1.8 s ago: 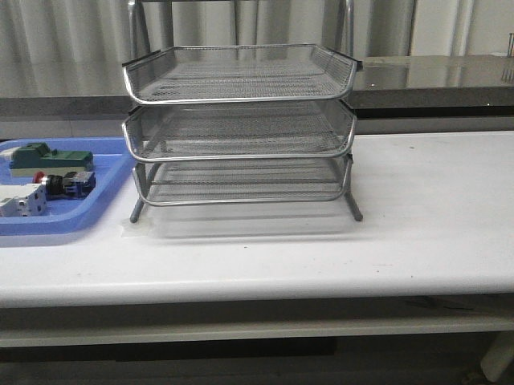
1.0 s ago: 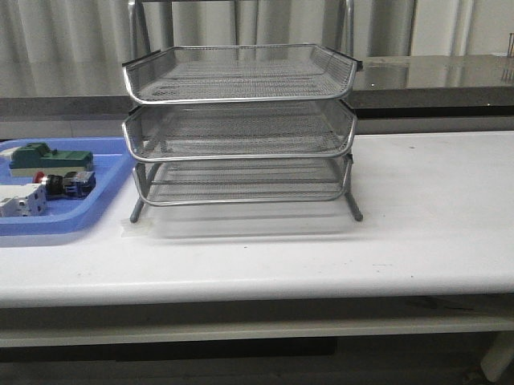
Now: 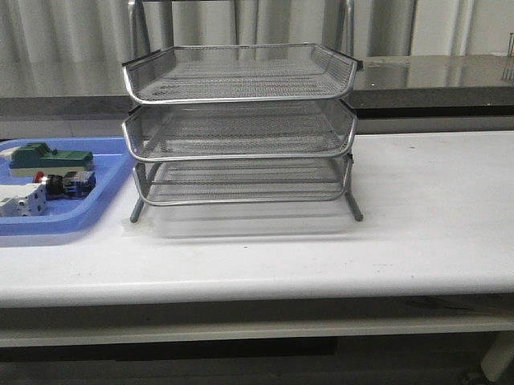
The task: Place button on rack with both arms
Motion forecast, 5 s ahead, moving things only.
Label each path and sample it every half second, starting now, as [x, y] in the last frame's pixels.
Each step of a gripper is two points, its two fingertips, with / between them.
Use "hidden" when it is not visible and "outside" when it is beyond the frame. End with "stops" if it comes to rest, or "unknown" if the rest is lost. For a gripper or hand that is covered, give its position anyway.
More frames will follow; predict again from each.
silver mesh tray: [240, 129] [240, 129] [240, 129] [240, 129] [240, 129] [240, 129] [240, 129] [240, 129] [239, 128] [239, 141] [239, 155]
robot's right gripper: outside outside outside [451, 91]/[492, 122] [378, 116]/[404, 145] [338, 132]/[359, 159] [328, 134]/[348, 159] [333, 143]/[340, 152] [334, 143]/[338, 149] [346, 168]/[350, 174] [368, 202]/[373, 209]

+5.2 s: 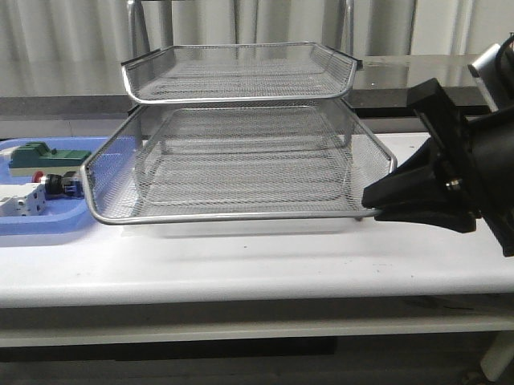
robot's right gripper: [367, 203]/[375, 213] [372, 165]/[396, 193] [489, 159]/outside outside outside outside stops

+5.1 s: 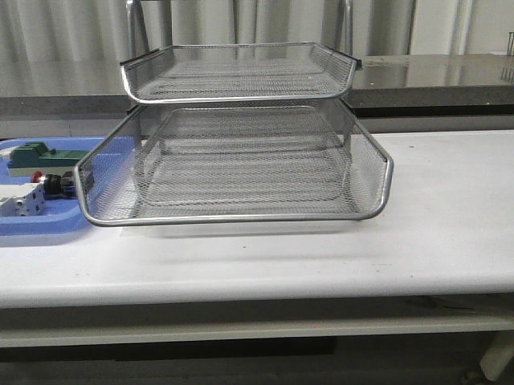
red push button switch: [64, 184] [64, 184] [64, 184] [64, 184] [64, 184] [64, 184] [65, 182] [60, 172] [50, 106] [12, 70] [8, 27]
robot's left gripper: outside outside/[3, 43] [33, 94]/[57, 114] [47, 139]/[63, 161] [58, 156]/[71, 180] [61, 161]/[74, 185] [72, 171]/[79, 184] [68, 166]/[74, 175] [57, 97]/[67, 104] [3, 53]/[17, 59] outside/[8, 18]

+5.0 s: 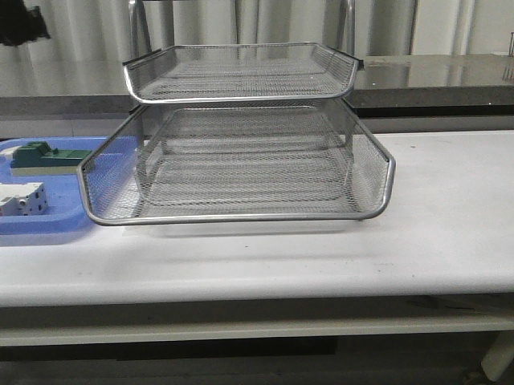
red push button switch: [8, 27] [143, 59] [214, 121] [218, 145] [220, 164] stops
robot's left gripper: outside/[8, 18] [151, 37]/[160, 42] [227, 95]/[238, 105] [230, 124]/[242, 135] [229, 121]/[249, 138] [159, 43]/[185, 50] outside outside outside outside outside

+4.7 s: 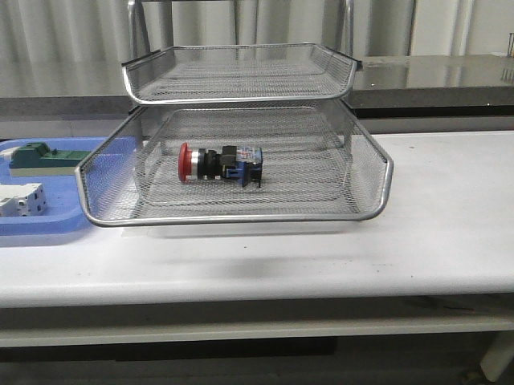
red push button switch: [220, 164] [220, 164] [220, 164] [220, 164] [220, 164] [221, 162] [228, 148] [231, 134] [231, 130] stops
silver mesh tray: [236, 160] [236, 160] [236, 160] [236, 160] [236, 160] [237, 159] [239, 147] [240, 135] [240, 131] stops
robot's right gripper: outside outside outside [501, 176]/[501, 176] [335, 255]/[335, 255] [259, 267]/[259, 267] [258, 228]/[258, 228] [276, 182]/[276, 182] [278, 188]/[278, 188] [352, 140]/[352, 140] outside

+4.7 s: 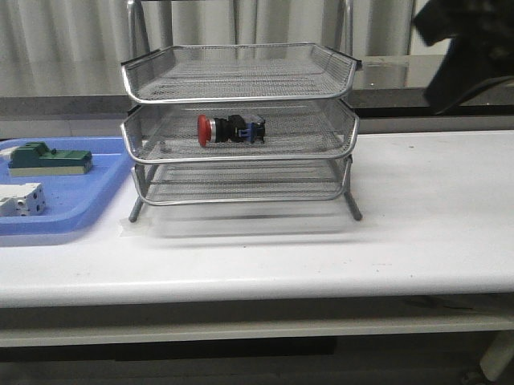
robot's right gripper: [422, 108]/[422, 108] outside outside outside outside outside outside outside stops

